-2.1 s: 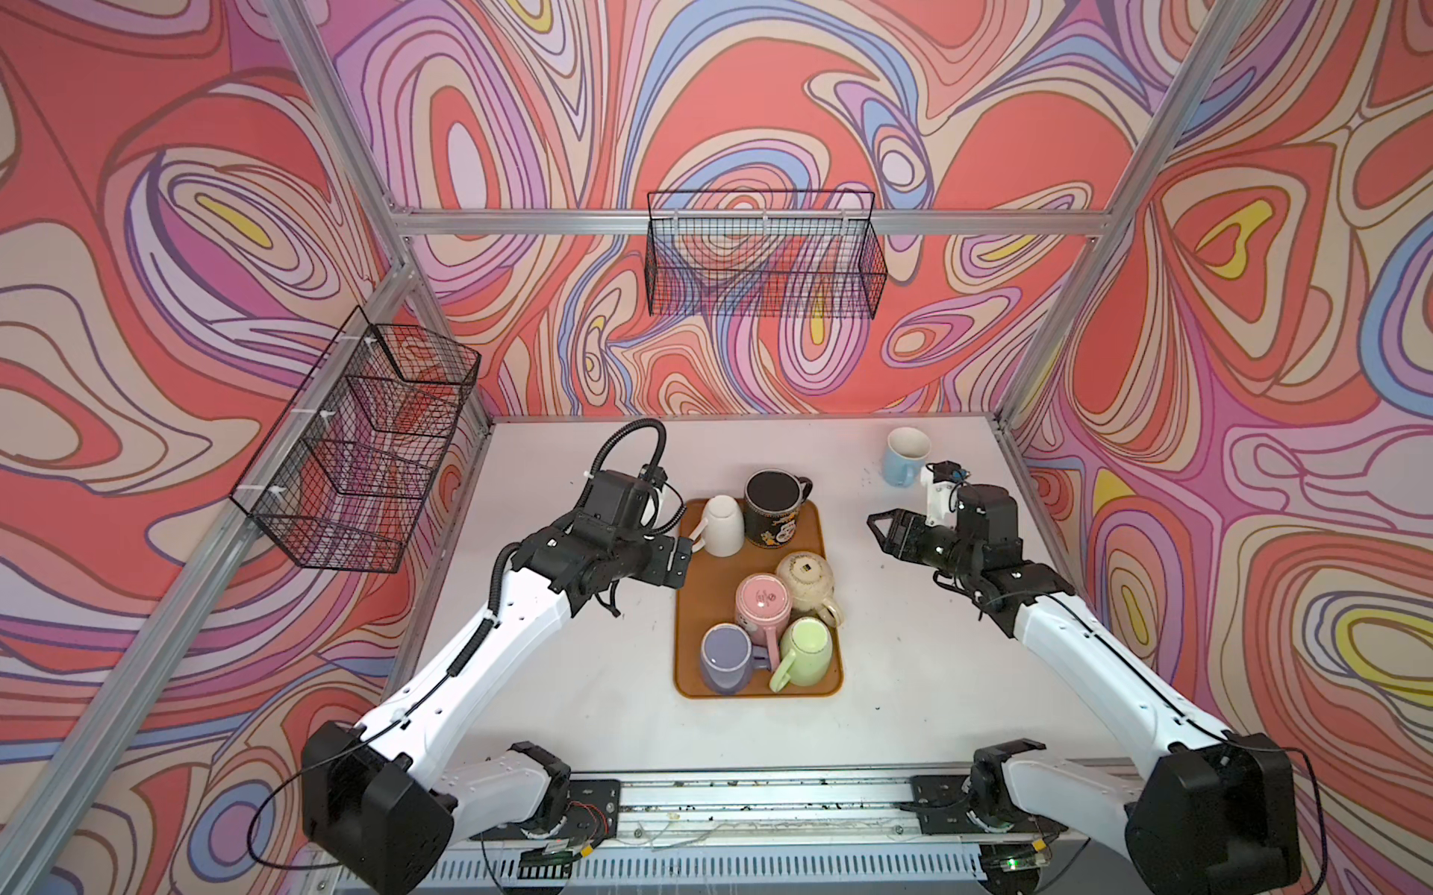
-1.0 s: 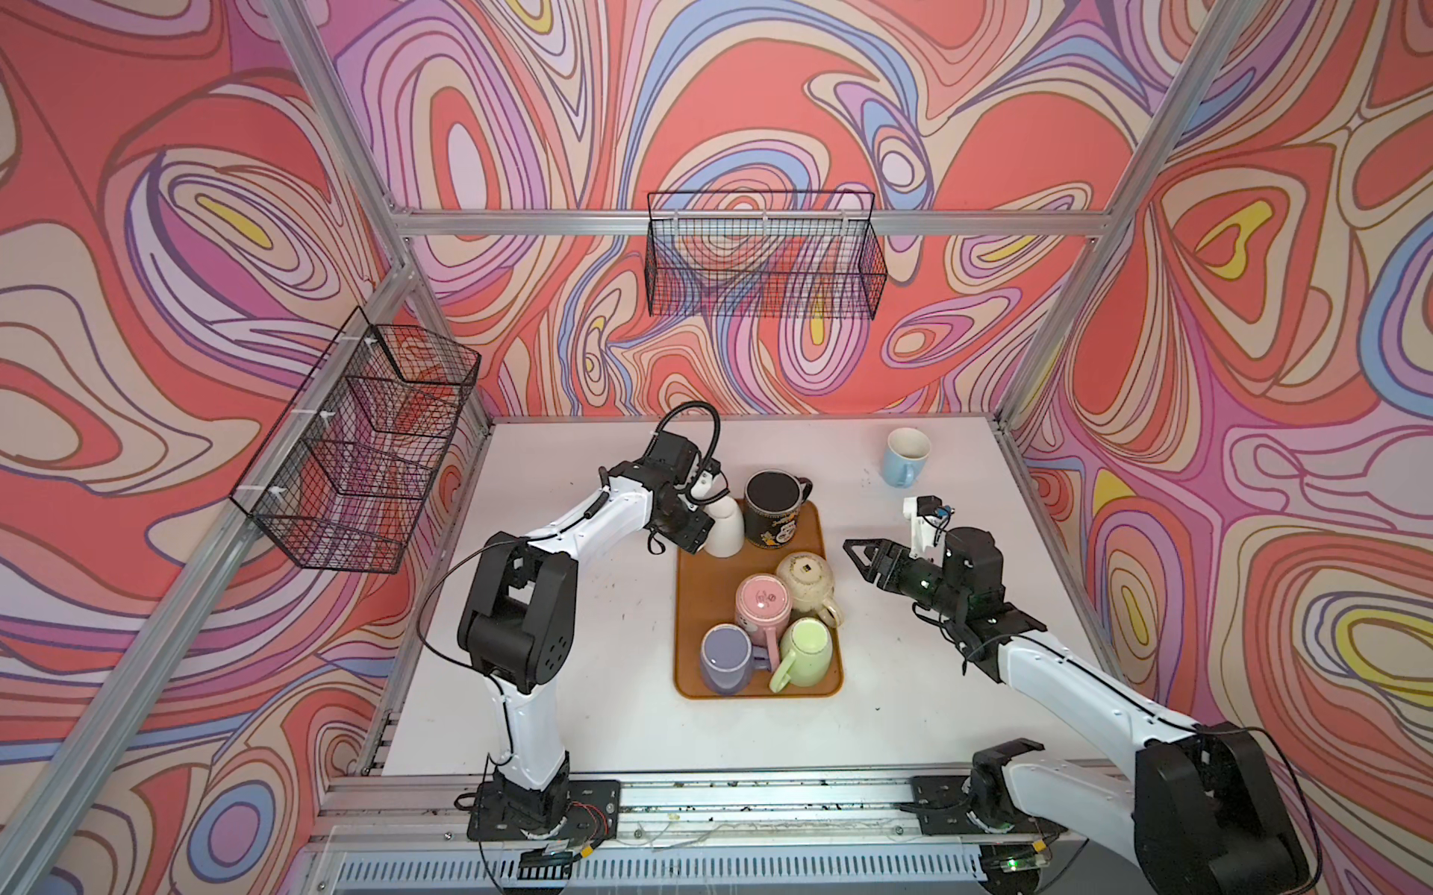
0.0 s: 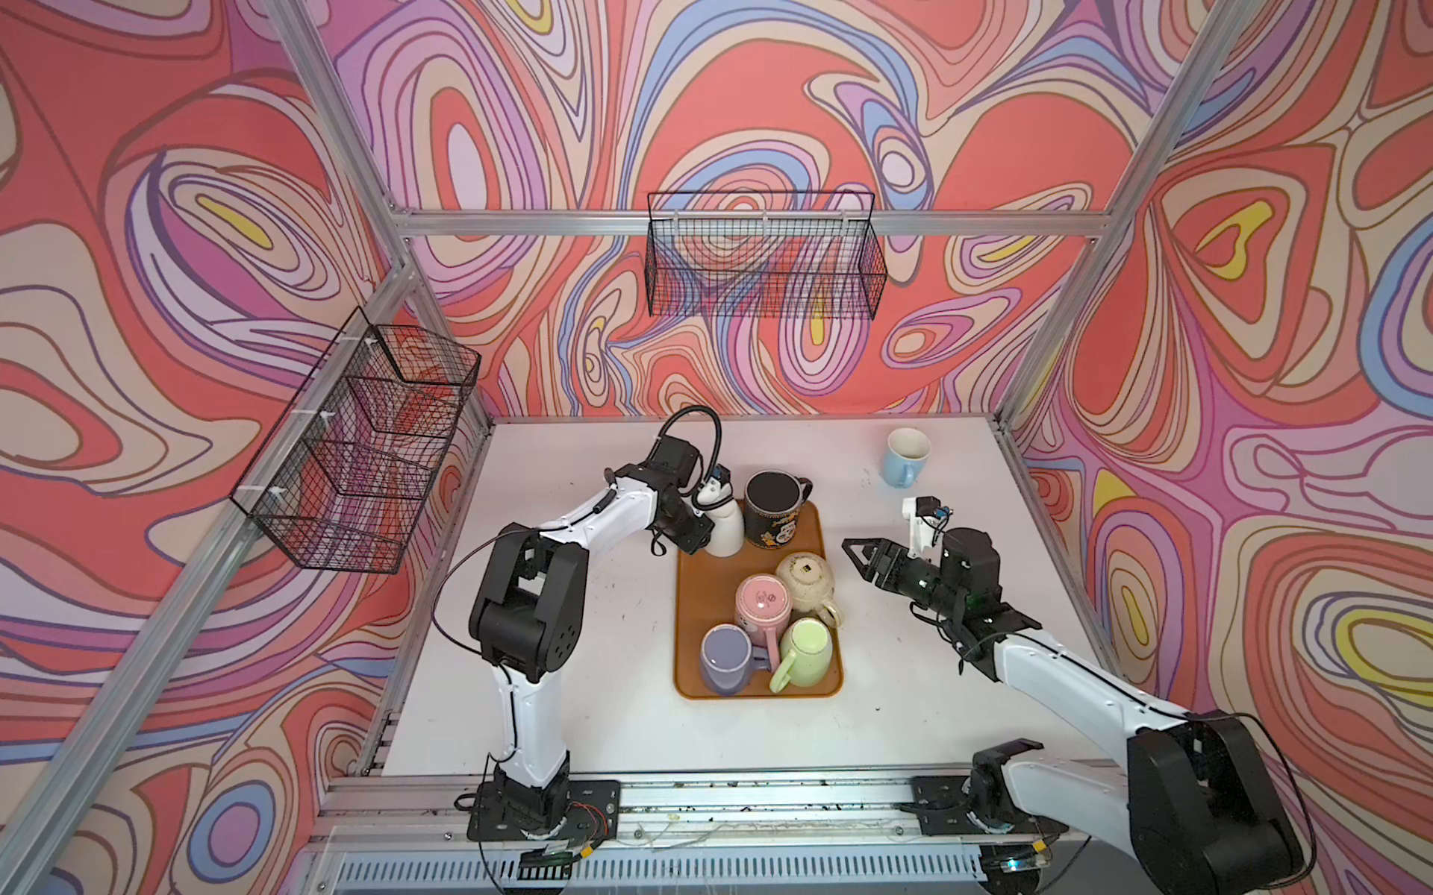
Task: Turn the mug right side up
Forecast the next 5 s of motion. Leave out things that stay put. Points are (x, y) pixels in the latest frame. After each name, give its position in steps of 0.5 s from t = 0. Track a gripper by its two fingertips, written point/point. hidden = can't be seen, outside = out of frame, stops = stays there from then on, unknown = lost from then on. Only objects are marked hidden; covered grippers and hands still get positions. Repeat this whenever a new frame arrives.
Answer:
white mug: (723, 526) (723, 524) (723, 525) (717, 528) (714, 506) (725, 467) (745, 437) stops
robot's left gripper: (695, 532)/(708, 542) (699, 534)/(706, 540) (701, 533)/(706, 538) (694, 547)/(700, 551) (688, 520)/(694, 524) (704, 492)/(711, 495) (733, 478)/(737, 479) (745, 458)/(749, 460) stops
robot's right gripper: (844, 543)/(861, 549) (844, 543)/(861, 550) (844, 543)/(861, 550) (843, 543)/(860, 549) (841, 545)/(859, 549) (827, 531)/(839, 528) (805, 506)/(801, 495) (782, 492)/(772, 477) (767, 479)/(760, 469) (756, 472)/(753, 469) (753, 472)/(752, 471)

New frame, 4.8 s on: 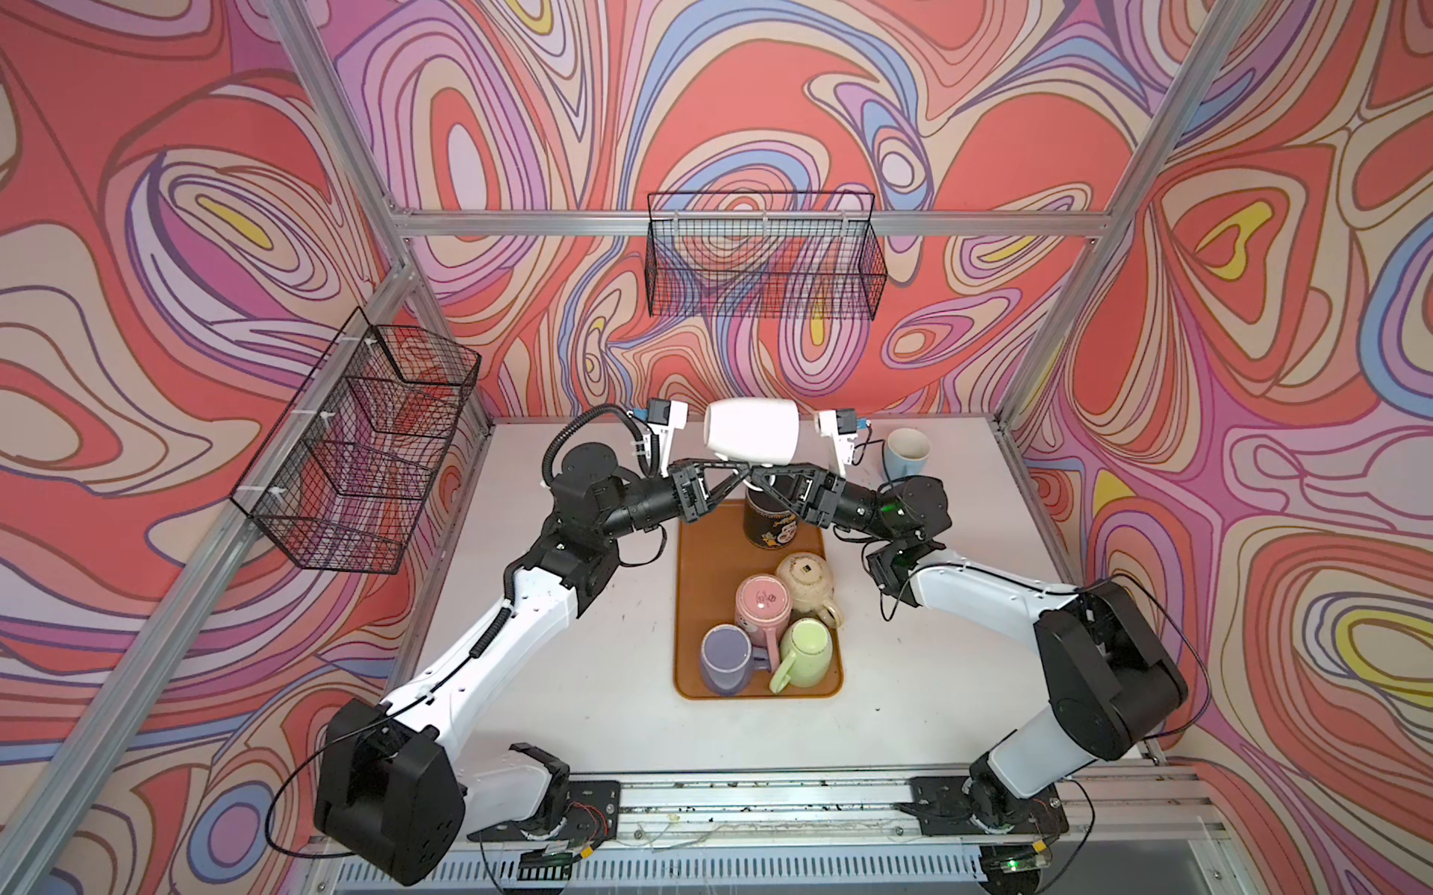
white mug: (752, 432) (752, 434) (777, 439) (804, 425) (837, 425) (844, 425) (849, 430) hidden hidden hidden hidden
robot's left gripper: (746, 469)/(749, 470) (740, 476)/(753, 478) (710, 490)/(741, 498) (640, 519)/(695, 522) (598, 531)/(660, 533) (601, 552)/(662, 555) (599, 556)/(660, 560) stops
robot's right gripper: (753, 472)/(753, 471) (754, 472)/(754, 472) (779, 474)/(781, 474) (805, 460)/(808, 460) (838, 456)/(842, 457) (846, 449)/(850, 449) (845, 461)/(849, 460) (850, 464)/(854, 464) (863, 474)/(867, 474) stops

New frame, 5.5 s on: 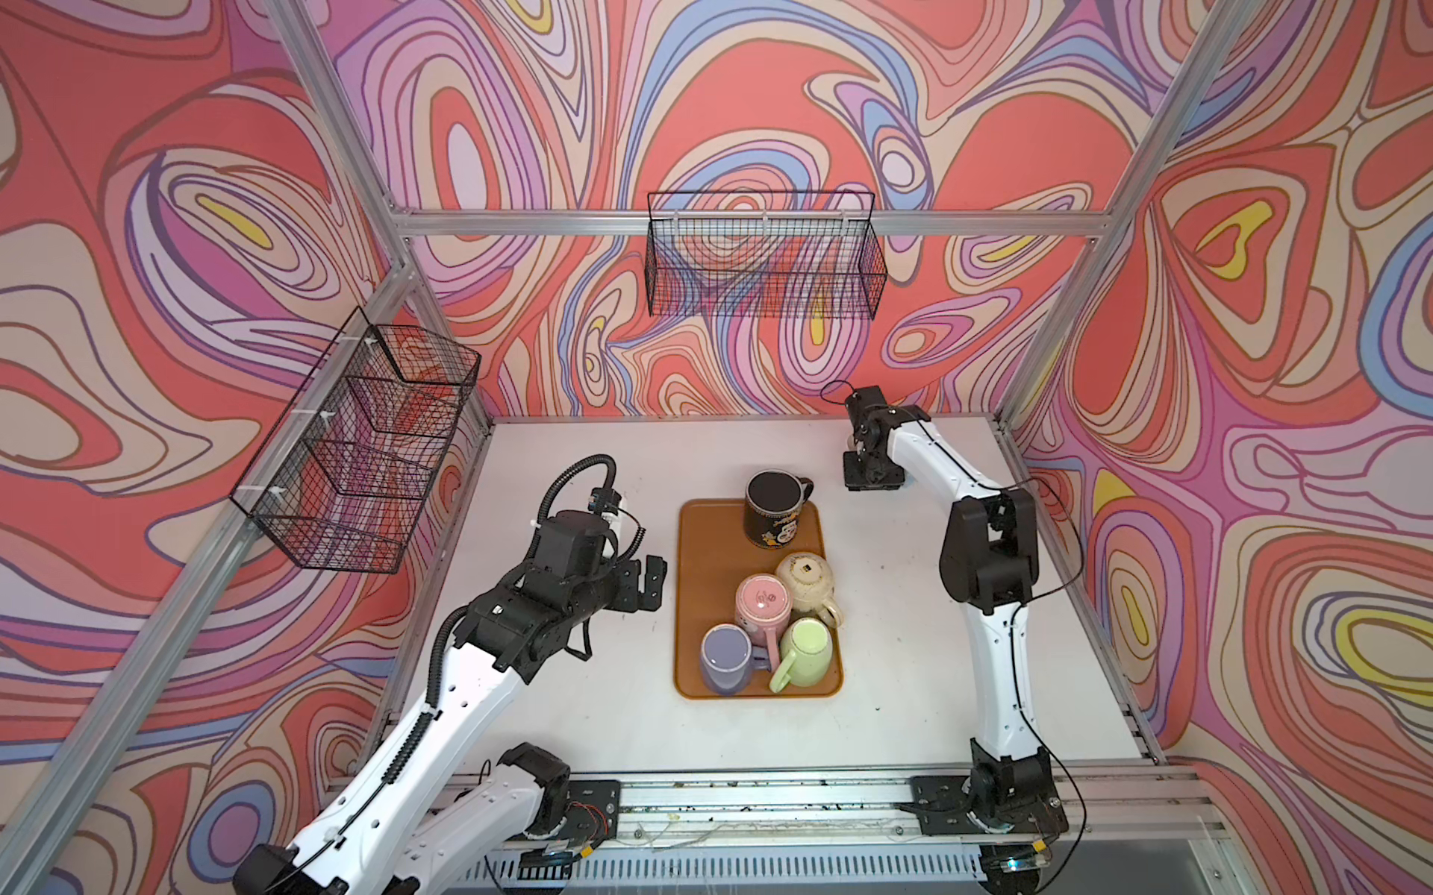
black skull mug: (775, 506) (775, 506) (775, 506) (775, 506) (764, 510) (761, 514) (748, 531) (741, 541) stops
robot's left gripper: (604, 559)/(665, 567) (604, 560)/(665, 568) (605, 560)/(666, 568) (606, 561)/(666, 570) (607, 562)/(667, 571) (608, 563)/(668, 572) (608, 565)/(668, 574) (609, 565)/(669, 575) (612, 566)/(671, 576) (648, 586)/(699, 604) (648, 587)/(700, 607)
robot's right gripper: (858, 486)/(879, 486) (864, 466)/(888, 466) (842, 465)/(867, 463) (815, 493)/(839, 491) (804, 476)/(827, 474) (790, 474)/(811, 473) (768, 502)/(789, 500) (772, 512)/(791, 509) (791, 492)/(812, 481) (816, 528)/(837, 520) (793, 541)/(810, 526)

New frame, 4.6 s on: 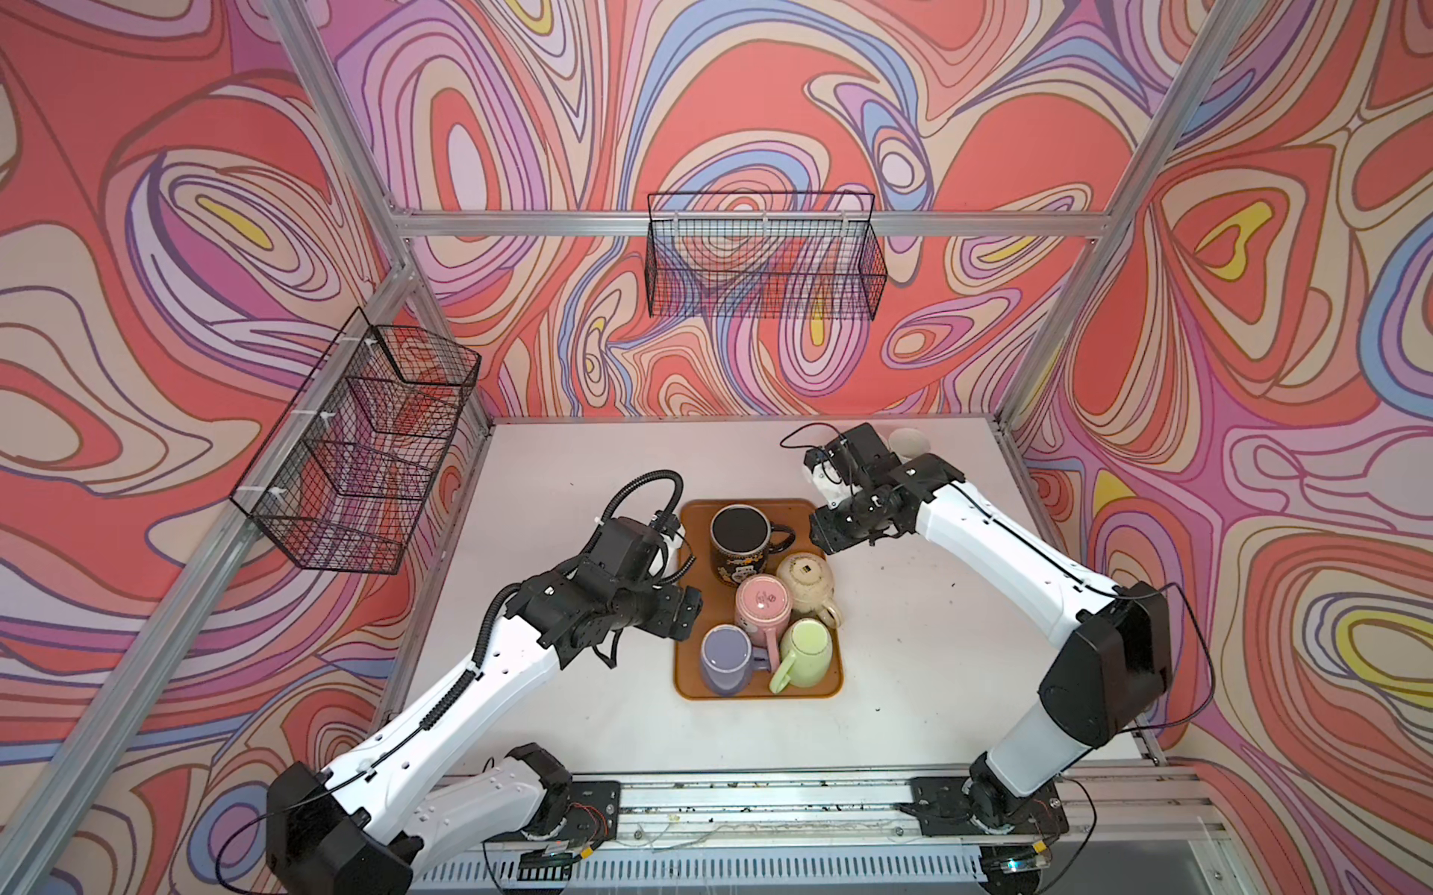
black skull mug: (741, 541) (741, 541) (741, 541) (741, 541) (739, 541) (728, 543) (724, 540) (730, 528) (740, 504) (752, 478) (777, 447)
robot's left gripper: (649, 586)/(700, 605) (647, 585)/(699, 606) (645, 584)/(698, 607) (644, 585)/(698, 607) (644, 585)/(698, 607) (644, 585)/(698, 607) (644, 584)/(698, 607) (643, 584)/(697, 607) (638, 571)/(694, 593) (660, 556)/(713, 568) (722, 537)/(761, 547)
robot's right gripper: (813, 539)/(834, 529) (784, 536)/(799, 520) (794, 536)/(802, 518) (781, 537)/(785, 519) (771, 542)/(772, 527) (760, 549)/(760, 538) (758, 547)/(758, 542) (765, 548)/(765, 543) (771, 525)/(773, 519) (777, 510)/(781, 505) (791, 486)/(795, 483)

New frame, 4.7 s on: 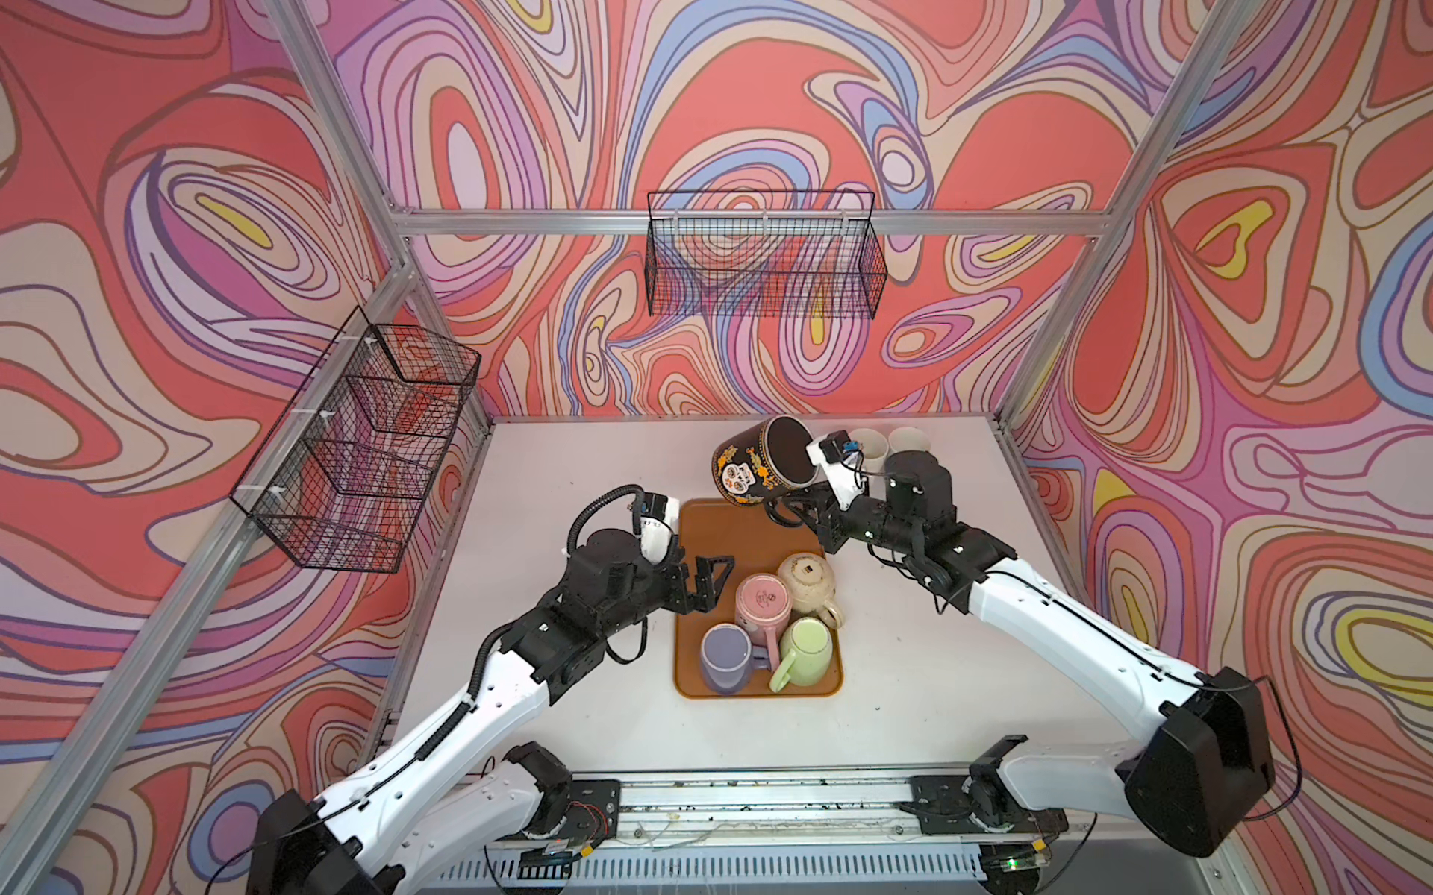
black skull mug: (761, 461) (787, 439) (813, 418) (830, 403) (820, 409) (814, 413) (816, 416) (790, 429) (769, 441) (782, 442) (793, 445)
robot's left gripper: (685, 552)/(732, 562) (745, 528)/(777, 537) (788, 494)/(802, 499) (797, 477)/(806, 486) (803, 464)/(808, 474) (806, 463)/(809, 469) (808, 466)/(809, 469) (774, 463)/(777, 463) (762, 471)/(768, 470) (763, 460)/(771, 460) (787, 473)/(794, 475)
robot's right gripper: (783, 499)/(788, 495) (799, 480)/(802, 477) (831, 458)/(835, 456) (834, 448)/(836, 447) (825, 456)/(826, 455) (819, 459)/(819, 458) (818, 461)/(819, 459) (821, 469)/(828, 463) (837, 479)/(853, 474) (856, 487)/(876, 485) (859, 493)/(879, 492)

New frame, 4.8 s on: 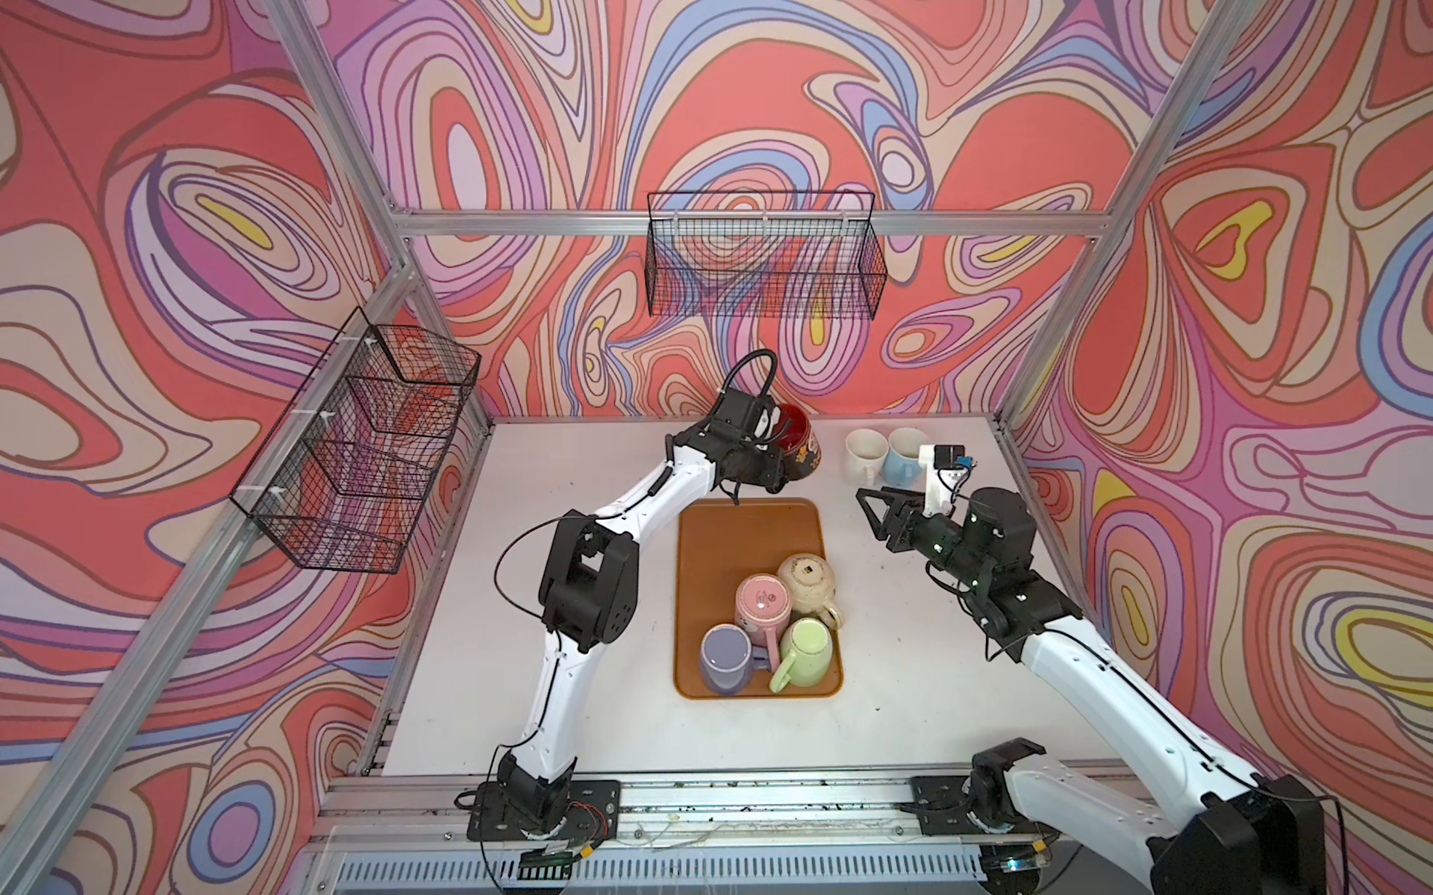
black skull mug: (788, 443) (798, 448) (808, 453) stops
robot's left gripper: (775, 468)/(783, 469) (794, 472)/(802, 474) (795, 472)/(802, 475) (799, 473)/(806, 476) (802, 457)/(819, 465) (787, 432)/(818, 446) (757, 426)/(799, 440) (735, 454)/(788, 471) (697, 488)/(754, 509) (665, 533)/(720, 557) (647, 557)/(702, 582)
robot's right gripper: (859, 492)/(879, 491) (858, 493)/(878, 493) (855, 495)/(875, 494) (855, 495)/(874, 494) (854, 495)/(874, 494) (853, 498)/(874, 497) (860, 522)/(882, 520) (843, 576)/(867, 570) (830, 600)/(854, 592) (818, 595)/(842, 587) (797, 571)/(819, 563)

